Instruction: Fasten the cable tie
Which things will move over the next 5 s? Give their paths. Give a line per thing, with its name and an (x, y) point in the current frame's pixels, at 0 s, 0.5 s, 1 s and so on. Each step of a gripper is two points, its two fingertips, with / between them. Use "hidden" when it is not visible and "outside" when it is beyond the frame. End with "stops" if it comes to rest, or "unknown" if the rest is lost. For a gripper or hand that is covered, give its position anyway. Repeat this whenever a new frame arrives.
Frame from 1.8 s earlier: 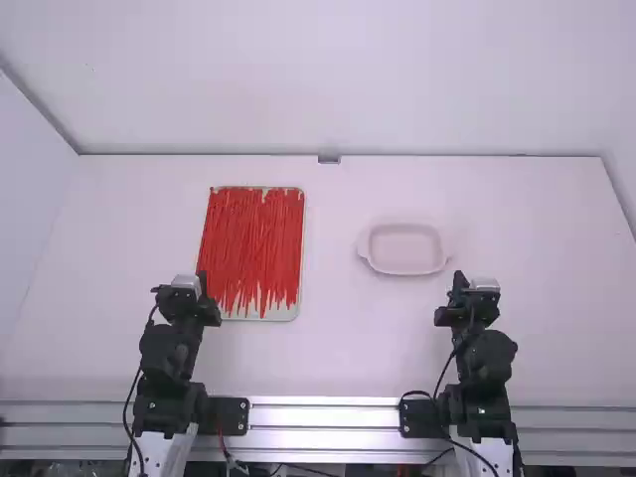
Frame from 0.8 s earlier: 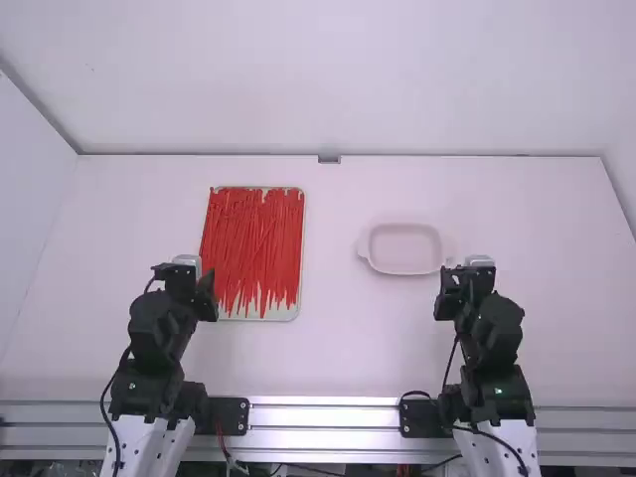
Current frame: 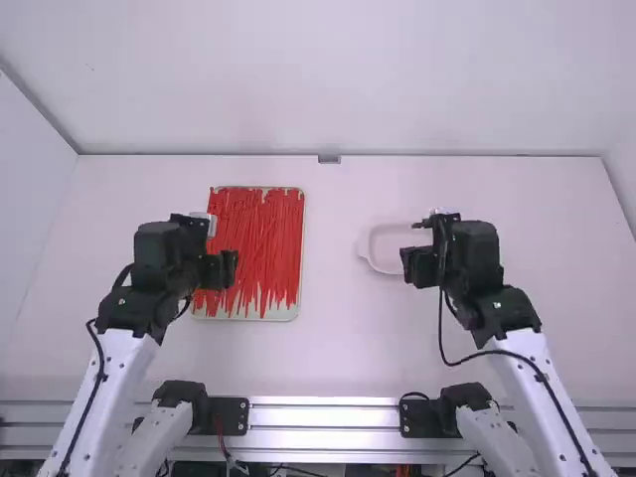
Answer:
robot's left gripper: (206, 252)/(238, 256) (204, 237)/(245, 242) (211, 207)/(252, 212) (232, 191)/(267, 198) (251, 191)/(271, 195) (260, 209)/(273, 210) (270, 216)/(279, 218) (267, 213)/(276, 214) stops
robot's right gripper: (400, 251)/(433, 244) (370, 260)/(410, 246) (372, 251)/(413, 235) (368, 252)/(407, 238) stops

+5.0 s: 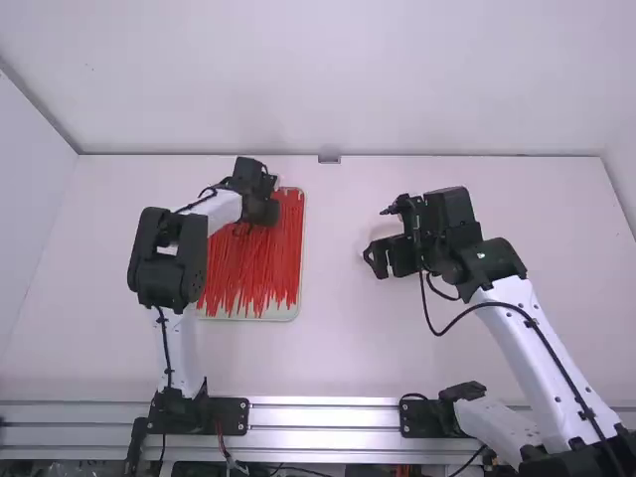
red cable tie: (250, 252) (250, 252) (250, 252) (250, 252) (250, 252) (250, 252) (250, 252) (250, 252) (247, 250) (233, 238) (219, 225)
robot's left gripper: (271, 215)/(275, 215) (270, 208)/(275, 208) (270, 210)/(274, 211) (270, 217)/(274, 218) (270, 216)/(274, 217) (271, 218)/(274, 218) (271, 219)/(274, 219) (270, 221)/(274, 222) (271, 220)/(272, 220) (266, 189)/(267, 189) (228, 146)/(229, 146)
robot's right gripper: (364, 255)/(404, 241) (364, 255)/(404, 241) (365, 255)/(404, 241) (364, 255)/(404, 241) (364, 255)/(404, 241) (365, 255)/(404, 241) (365, 255)/(404, 241) (365, 255)/(404, 241) (365, 255)/(404, 241) (363, 249)/(402, 234) (352, 235)/(392, 215)

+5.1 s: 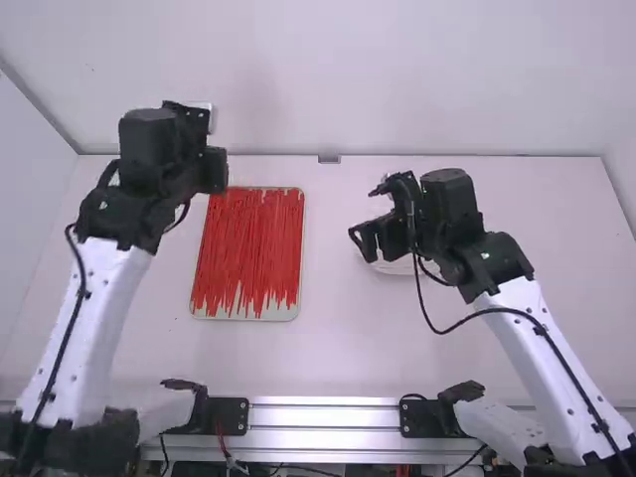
red cable tie: (217, 223) (234, 248) (282, 240) (320, 243) (328, 237) (337, 229) (366, 203) (372, 177) (351, 177) (345, 176) (344, 175)
robot's left gripper: (221, 153)/(222, 153) (214, 197)/(216, 197) (260, 183)/(261, 183) (304, 187)/(305, 187) (304, 175)/(305, 176) (307, 169)/(313, 172) (278, 137)/(308, 171) (325, 121)/(327, 168) (348, 128)/(339, 166) (344, 139)/(342, 145) (344, 136)/(344, 136)
robot's right gripper: (350, 232)/(389, 212) (324, 233)/(361, 205) (293, 241)/(323, 202) (298, 233)/(322, 204) (308, 219)/(315, 211) (319, 213)/(319, 213) (349, 187)/(349, 187) (355, 167)/(355, 167) (331, 171)/(331, 171) stops

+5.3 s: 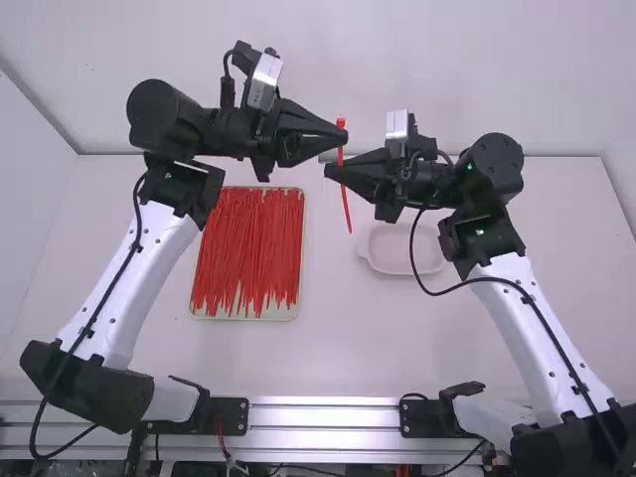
red cable tie: (343, 175) (327, 162) (313, 144) (316, 148) (320, 159) (326, 181) (327, 182) (326, 183) (325, 184) (324, 178) (322, 168)
robot's left gripper: (346, 136)/(346, 136) (323, 108)/(323, 108) (306, 88)/(306, 88) (295, 62)/(295, 62) (316, 89)/(316, 89) (322, 105)/(322, 105) (322, 106)/(322, 106) (322, 107)/(322, 107) stops
robot's right gripper: (326, 171)/(326, 171) (357, 178)/(370, 128) (353, 196)/(365, 149) (357, 217)/(362, 152) (356, 221)/(359, 161) (338, 227)/(338, 184) (326, 232)/(325, 204) (329, 232)/(329, 219) (326, 235)/(326, 223) (326, 229)/(326, 229) (325, 225)/(325, 225)

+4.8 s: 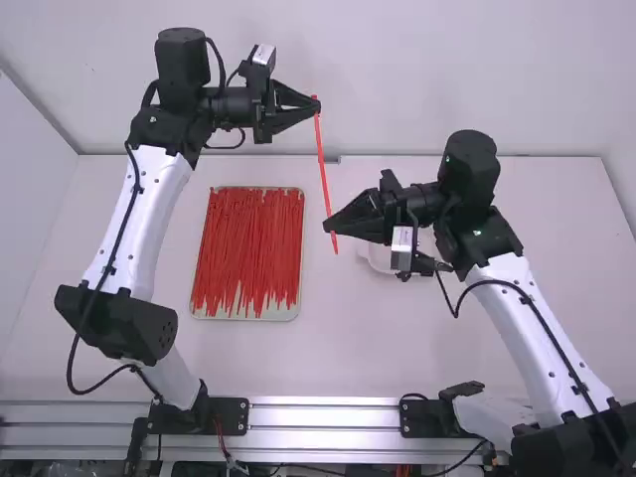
red cable tie: (324, 175) (321, 162) (322, 160) (321, 162) (322, 164) (323, 165) (325, 168) stops
robot's left gripper: (318, 106)/(318, 106) (318, 114)/(318, 114) (320, 125)/(320, 125) (322, 131)/(322, 131) (322, 131)/(322, 131) (323, 140)/(323, 140) (330, 142)/(330, 142) (323, 140)/(323, 140) (327, 142)/(327, 142) (327, 144)/(327, 144) (332, 146)/(332, 146)
robot's right gripper: (326, 229)/(326, 229) (325, 204)/(325, 204) (324, 177)/(324, 177) (321, 177)/(321, 177) stops

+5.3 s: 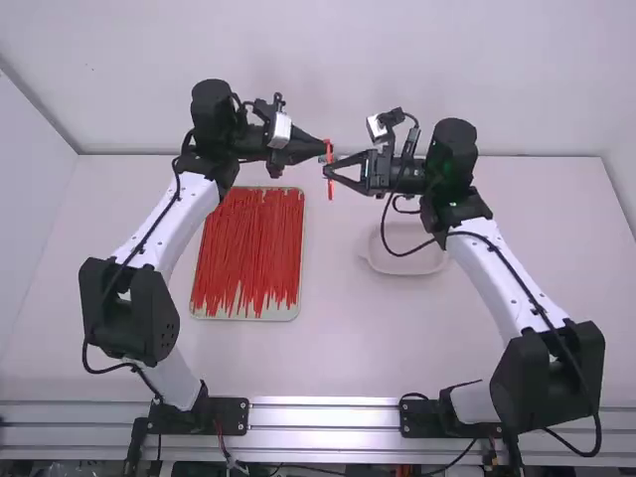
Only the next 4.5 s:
red cable tie: (330, 170) (330, 171) (333, 174) (335, 171) (340, 170) (341, 178) (349, 185) (351, 181) (349, 187) (351, 193)
robot's left gripper: (332, 149)/(332, 149) (333, 155)/(333, 155) (338, 162)/(338, 162) (340, 156)/(340, 156) (344, 159)/(344, 159) (347, 167)/(347, 167) (355, 172)/(355, 172) (356, 168)/(356, 168) (354, 176)/(354, 176) (350, 205)/(350, 205)
robot's right gripper: (325, 169)/(325, 169) (326, 166)/(326, 166) (331, 161)/(331, 161) (333, 161)/(333, 161) (338, 158)/(338, 158) (354, 147)/(356, 151) (353, 151)/(353, 153) (352, 153)/(352, 153) (350, 155)/(350, 155) (357, 147)/(357, 147)

